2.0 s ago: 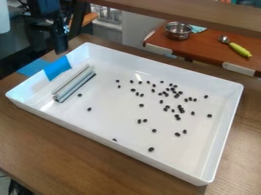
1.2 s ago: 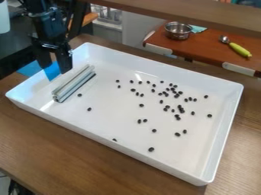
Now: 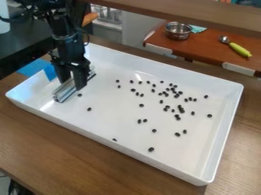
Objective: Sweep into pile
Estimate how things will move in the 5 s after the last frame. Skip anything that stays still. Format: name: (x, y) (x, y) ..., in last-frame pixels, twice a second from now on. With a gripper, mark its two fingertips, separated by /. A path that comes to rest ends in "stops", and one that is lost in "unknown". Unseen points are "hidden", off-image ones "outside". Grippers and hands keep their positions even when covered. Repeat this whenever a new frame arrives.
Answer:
silver aluminum bar: (74, 83) (79, 85) (89, 93) (103, 101) (129, 114) (152, 128) (174, 142) (161, 118) (123, 68) (95, 67) (84, 73)
black beans: (163, 102) (163, 102) (163, 103) (164, 103) (168, 106) (173, 110) (178, 113) (180, 115) stops
black robot gripper: (65, 83)/(81, 88) (69, 84)/(81, 89) (79, 91)/(90, 96) (93, 99)/(105, 104) (118, 111)/(131, 117) (140, 127)/(154, 133) (162, 142)/(176, 148) (148, 118)/(162, 124) (111, 70)/(124, 72) (84, 67)/(97, 70) (74, 72)/(86, 76)

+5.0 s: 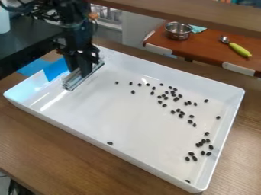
silver aluminum bar: (84, 73) (96, 80) (109, 87) (123, 94) (146, 103) (171, 116) (198, 131) (181, 109) (132, 68) (115, 74) (118, 85)
black beans: (180, 115) (180, 115) (180, 115) (181, 115) (184, 117) (192, 122) (204, 128) stops
black robot gripper: (74, 72)/(86, 76) (88, 78)/(99, 83) (102, 84)/(113, 89) (117, 91)/(128, 97) (139, 100)/(150, 106) (163, 113)/(177, 121) (190, 129)/(206, 140) (171, 108)/(185, 112) (122, 69)/(134, 71) (105, 72)/(118, 76) (111, 83)/(122, 88)

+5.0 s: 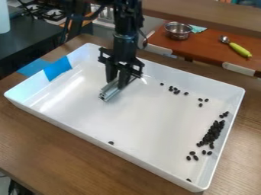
silver aluminum bar: (118, 85) (132, 89) (148, 95) (157, 96) (159, 95) (171, 101) (190, 110) (181, 95) (173, 80) (141, 81) (95, 92)
black beans: (204, 128) (204, 128) (204, 128) (204, 128) (206, 126) (208, 127) (211, 129) stops
black robot gripper: (111, 83)/(122, 88) (125, 87)/(136, 93) (142, 92)/(154, 99) (152, 94)/(163, 100) (153, 93)/(164, 100) (165, 98)/(177, 105) (184, 107)/(196, 115) (173, 93)/(185, 100) (161, 79)/(174, 85) (129, 79)/(142, 85) (84, 89)/(95, 95)

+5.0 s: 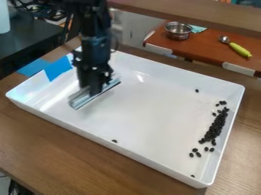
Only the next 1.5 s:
silver aluminum bar: (95, 92) (81, 105) (91, 111) (100, 116)
black robot gripper: (84, 89)/(95, 95) (71, 101)/(82, 109) (82, 107)/(93, 114) (93, 112)/(104, 120)

